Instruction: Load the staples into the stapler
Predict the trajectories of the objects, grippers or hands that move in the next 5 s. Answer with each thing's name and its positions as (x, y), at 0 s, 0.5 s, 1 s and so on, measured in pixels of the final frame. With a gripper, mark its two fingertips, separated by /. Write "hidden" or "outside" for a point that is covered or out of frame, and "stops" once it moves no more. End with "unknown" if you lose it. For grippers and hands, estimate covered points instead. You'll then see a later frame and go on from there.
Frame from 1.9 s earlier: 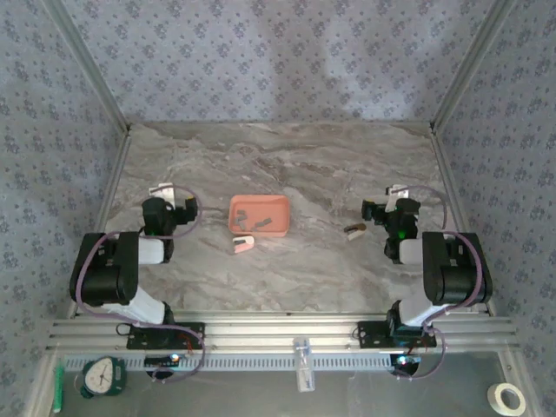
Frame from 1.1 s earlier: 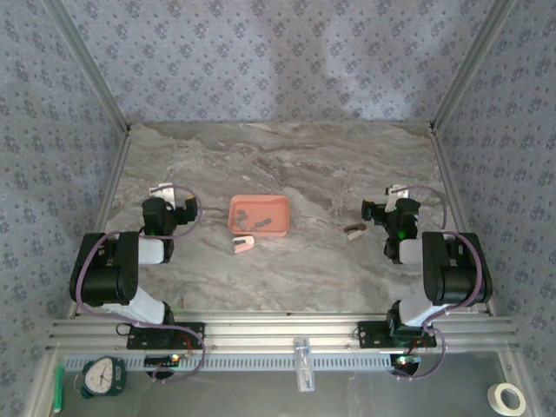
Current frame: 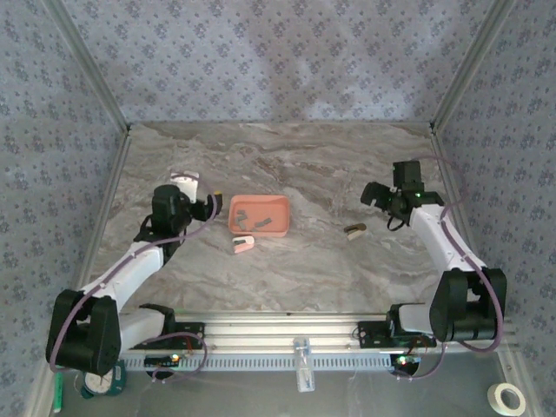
brown and beige stapler: (354, 231) (354, 231) (354, 231) (351, 228) (349, 227) (347, 227) (331, 211) (300, 204) (281, 207) (277, 206) (275, 208)
robot's left gripper: (191, 188)/(217, 193) (194, 194)/(219, 198) (194, 194)/(219, 197) (194, 193)/(220, 197) (194, 192)/(221, 197) (194, 192)/(220, 197) (204, 193)/(227, 198) (253, 198)/(269, 207) (269, 202)/(282, 212) (275, 201)/(284, 206) (277, 211)/(278, 213)
robot's right gripper: (369, 196)/(398, 208) (358, 219)/(386, 232) (350, 221)/(374, 234) (339, 220)/(360, 230) (338, 222)/(358, 227) (339, 233)/(352, 234) (337, 220)/(344, 219) (298, 218)/(303, 212) (286, 213)/(291, 206) (283, 213)/(288, 206) (292, 223)/(304, 203)

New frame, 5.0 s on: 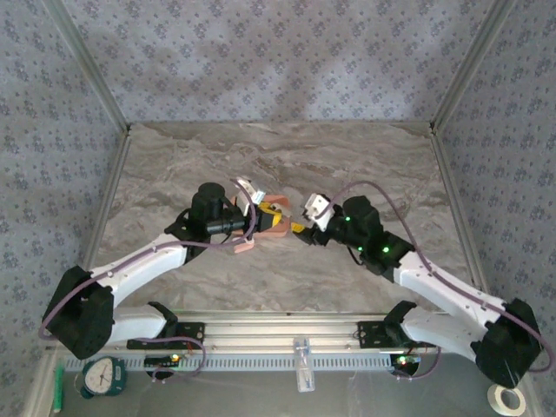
brown and beige stapler: (275, 208) (279, 211) (284, 215) (289, 218) (289, 219) (289, 221) (295, 219) (294, 221) (293, 223) (292, 219) (293, 215)
robot's left gripper: (277, 212)/(279, 214) (282, 226)/(283, 231) (283, 231)/(283, 237) (277, 221)/(283, 239) (282, 220)/(290, 235) (283, 218)/(291, 233) (260, 200)/(274, 213) (268, 215)/(279, 237) (281, 207)/(288, 227) (288, 218)/(290, 226) (283, 215)/(286, 218)
robot's right gripper: (292, 223)/(305, 203) (291, 242)/(296, 224) (287, 240)/(288, 234) (293, 224)/(295, 221) (294, 223)/(297, 222) (294, 226)/(297, 225) (301, 235)/(304, 235) (300, 233)/(303, 233) (297, 235)/(300, 235) (296, 235)/(300, 234) (301, 220)/(316, 216)

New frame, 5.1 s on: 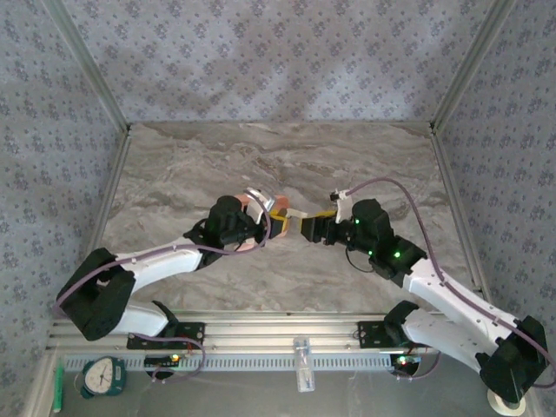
brown and beige stapler: (294, 214) (292, 211) (292, 211) (293, 214) (306, 219) (323, 225) stops
pink and white stapler: (243, 244) (243, 244) (243, 244) (243, 244) (243, 244) (243, 244) (244, 244) (244, 244) (248, 243) (261, 244) (261, 244)
robot's left gripper: (282, 216)/(285, 219) (286, 215)/(289, 218) (287, 216)/(290, 218) (286, 214)/(291, 219) (260, 207)/(276, 213) (236, 222)/(253, 224) (229, 231)/(247, 232) (225, 242)/(244, 240) (229, 247)/(248, 245) (250, 247)/(265, 247) (243, 238)/(261, 245)
robot's right gripper: (301, 220)/(316, 216) (297, 205)/(312, 206) (298, 203)/(307, 205) (299, 205)/(304, 206) (321, 206)/(327, 206) (323, 216)/(329, 216) (320, 214)/(336, 214) (307, 202)/(325, 200) (298, 212)/(316, 209) stops

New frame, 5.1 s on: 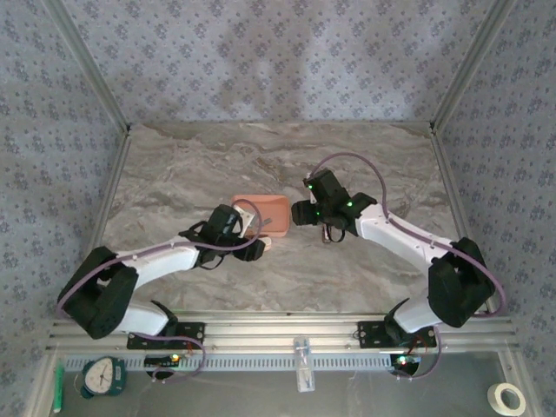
pink and white stapler: (261, 244) hidden hidden (261, 243) (268, 244) (273, 245) (274, 245) (279, 241) stops
robot's left gripper: (244, 239)/(261, 246) (253, 234)/(269, 243) (258, 244)/(269, 253) (256, 246)/(264, 252) (263, 242)/(267, 249) (268, 243)/(270, 250) (270, 243)/(272, 251) (269, 232)/(275, 255) (269, 231)/(275, 252) (274, 237)/(277, 253) (276, 241)/(277, 249)
robot's right gripper: (297, 213)/(315, 210) (299, 213)/(317, 210) (301, 214)/(318, 211) (301, 215)/(319, 212) (291, 224)/(305, 220) (278, 241)/(287, 238) (275, 246)/(282, 243) (280, 241)/(284, 239) (290, 237)/(292, 231) (287, 241)/(288, 233) (285, 242)/(286, 235)

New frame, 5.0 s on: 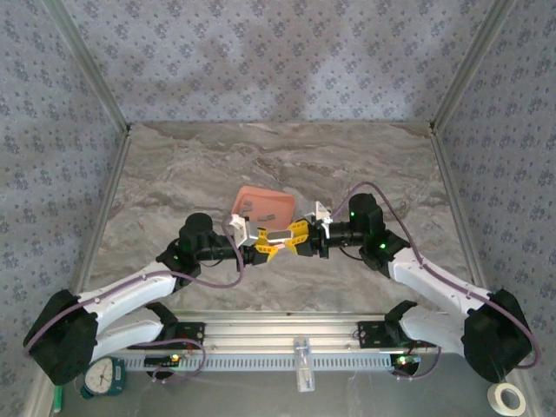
pink and white stapler: (279, 239) (278, 240) (278, 241) (277, 242) (275, 244) (276, 244) (282, 246) stops
robot's left gripper: (276, 241)/(277, 249) (274, 242)/(275, 247) (270, 247)/(271, 253) (271, 250)/(272, 255) (271, 252)/(272, 257) (273, 250)/(274, 255) (276, 245)/(277, 250) (278, 245)/(279, 249) (274, 245)/(275, 249) stops
robot's right gripper: (285, 242)/(286, 235) (289, 246)/(291, 231) (284, 251)/(286, 232) (274, 257)/(275, 240) (271, 254)/(271, 246) (274, 252)/(274, 244) (282, 247)/(283, 240) (292, 245)/(293, 240) (295, 245)/(296, 236) (281, 253)/(282, 236) (283, 245)/(284, 237)

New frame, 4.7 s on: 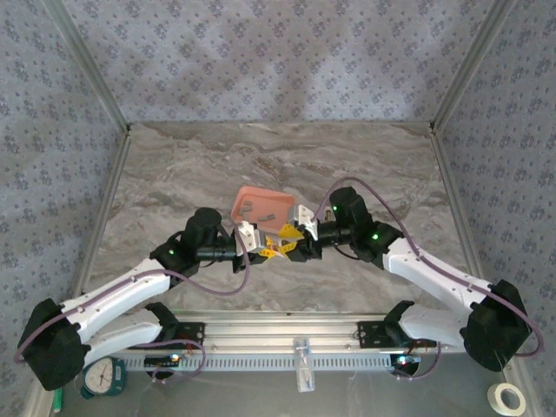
pink and white stapler: (281, 248) (286, 248) (305, 254) (325, 260) (329, 261) (329, 262) (329, 262) (325, 261) (319, 259) (305, 260) (295, 260)
robot's left gripper: (273, 247)/(274, 251) (273, 246)/(273, 250) (271, 247)/(271, 250) (271, 240)/(273, 248) (262, 233)/(271, 248) (259, 237)/(271, 251) (261, 238)/(273, 252) (261, 240)/(272, 254) (264, 246)/(273, 262) (282, 251)/(285, 273) (286, 254)/(287, 272)
robot's right gripper: (279, 250)/(280, 236) (290, 244)/(291, 237) (301, 247)/(303, 242) (307, 249)/(312, 241) (326, 243)/(342, 239) (330, 257)/(335, 238) (334, 270)/(327, 253) (330, 272)/(325, 261) (324, 264)/(322, 258) (299, 266)/(297, 258) (291, 262)/(289, 255)

